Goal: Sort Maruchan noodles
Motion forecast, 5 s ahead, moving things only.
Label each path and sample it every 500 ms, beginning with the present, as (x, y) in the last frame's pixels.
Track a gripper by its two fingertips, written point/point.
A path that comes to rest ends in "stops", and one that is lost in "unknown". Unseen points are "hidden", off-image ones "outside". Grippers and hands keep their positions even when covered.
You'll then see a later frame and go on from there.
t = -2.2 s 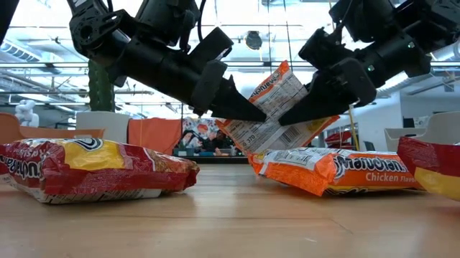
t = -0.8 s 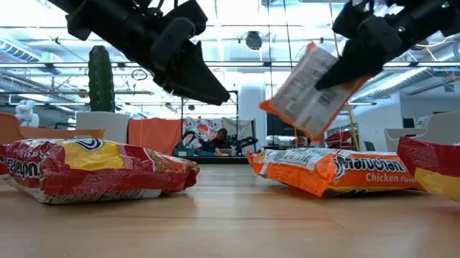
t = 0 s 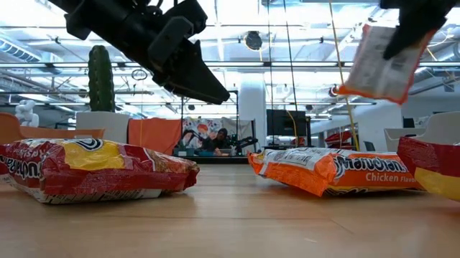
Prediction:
orange chicken ramen packet: (386, 63) (428, 78) (427, 90) (433, 110) (435, 112) (438, 113) (441, 115) (438, 126) (435, 137) (437, 137) (440, 134)
robot's left gripper: (222, 100)/(227, 97) (221, 100)/(226, 96) (221, 100)/(226, 94) (221, 100)/(226, 94) (221, 101)/(226, 92) (220, 100)/(222, 87) stops
robot's right gripper: (382, 53)/(381, 57) (426, 67)/(423, 69) (426, 79)/(421, 79) (439, 103)/(433, 101) outside/(453, 105) outside outside/(459, 102) (457, 68)/(452, 92) outside outside (441, 95)/(443, 107)

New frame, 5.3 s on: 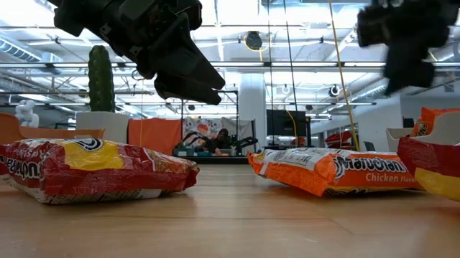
red roast beef ramen packet: (92, 171) (92, 171) (92, 171) (92, 171) (96, 171) (100, 171) (83, 149) (85, 57) (71, 63) (70, 66) (71, 67)
robot's left gripper: (219, 100)/(221, 85) (154, 94)/(138, 82) (74, 71)/(42, 49) (22, 117)/outside (28, 168)/outside (33, 187)/(15, 195) (83, 135)/(83, 136) (115, 41)/(114, 41) (104, 44)/(104, 44) stops
robot's right gripper: (384, 71)/(386, 89) (310, 51)/(310, 72) (313, 44)/(308, 69) (307, 10)/(300, 41) outside outside outside outside/(207, 16) (121, 0)/(139, 31) (114, 13)/(135, 52) (101, 27)/(118, 60)

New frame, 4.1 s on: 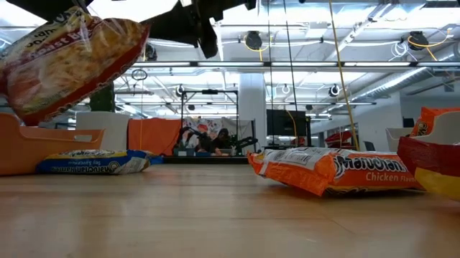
red roast beef ramen packet: (68, 64) (70, 66) (72, 67) (73, 69) (75, 70) (115, 62) (129, 44) (129, 43) (129, 41) (128, 39) (125, 38)
robot's left gripper: (102, 44)/(102, 44) (104, 42)/(104, 42) (104, 42)/(104, 42) (104, 43)/(104, 42) (101, 51)/(97, 43) (78, 44)/(71, 33) (94, 16)/outside (119, 20)/outside (130, 27)/(124, 5) (137, 26)/(126, 4) (136, 25)/(131, 15)
robot's right gripper: outside/(138, 33) (108, 19)/(129, 58) (103, 31)/(117, 58) (109, 43)/(117, 57) (111, 45)/(119, 58) (139, 36)/(146, 48) (152, 18)/(157, 30) (154, 8)/(158, 21) (152, 4)/(157, 18) stops

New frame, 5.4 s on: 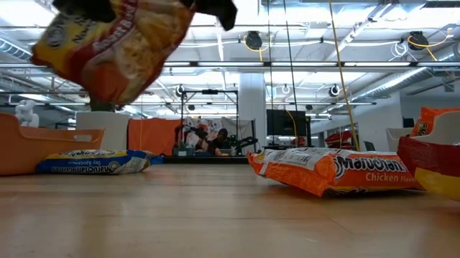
red roast beef ramen packet: (115, 42) (25, 14) hidden hidden hidden hidden hidden hidden hidden hidden hidden
robot's left gripper: (124, 30)/(116, 20) (31, 8)/outside outside outside outside outside outside outside outside outside outside
robot's right gripper: outside/(166, 7) outside/(225, 10) outside outside stops

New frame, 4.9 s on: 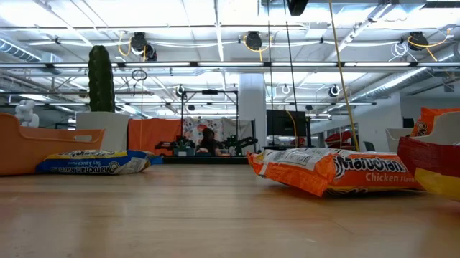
robot's left gripper: outside outside outside (57, 17)/(51, 14) (118, 24)/(116, 22) (128, 31)/(126, 31) (132, 35)/(131, 34) (140, 34)/(139, 34) (154, 59)/(152, 58) stops
robot's right gripper: outside outside outside outside/(282, 26) (305, 39)/(302, 61) (398, 43)/(384, 75) outside/(442, 94) outside/(455, 154) (457, 174)/(438, 177) (444, 189)/(426, 190) (425, 206)/(410, 202)

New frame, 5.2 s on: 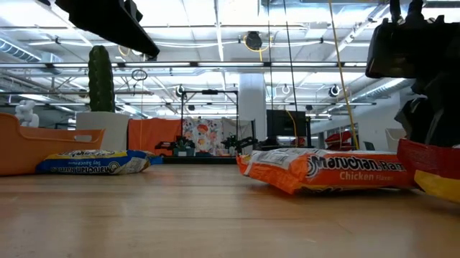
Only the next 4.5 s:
orange chicken ramen packet: (326, 170) (321, 170) (306, 167) (302, 151) (307, 106) (309, 34) (337, 15) (398, 17) (420, 44) (433, 77)
robot's left gripper: (158, 55)/(156, 54) (159, 56)/(157, 55) (153, 64)/(151, 63) (153, 64)/(151, 63) (152, 64)/(150, 63) (150, 64)/(148, 63) (141, 68)/(139, 67) (139, 66)/(136, 65) (133, 63)/(130, 61) (133, 61)/(130, 60)
robot's right gripper: (418, 204)/(405, 200) (406, 200)/(394, 194) (381, 191)/(379, 189) (370, 145)/(370, 145) (344, 61)/(344, 61) outside outside outside outside (434, 31)/(434, 31)

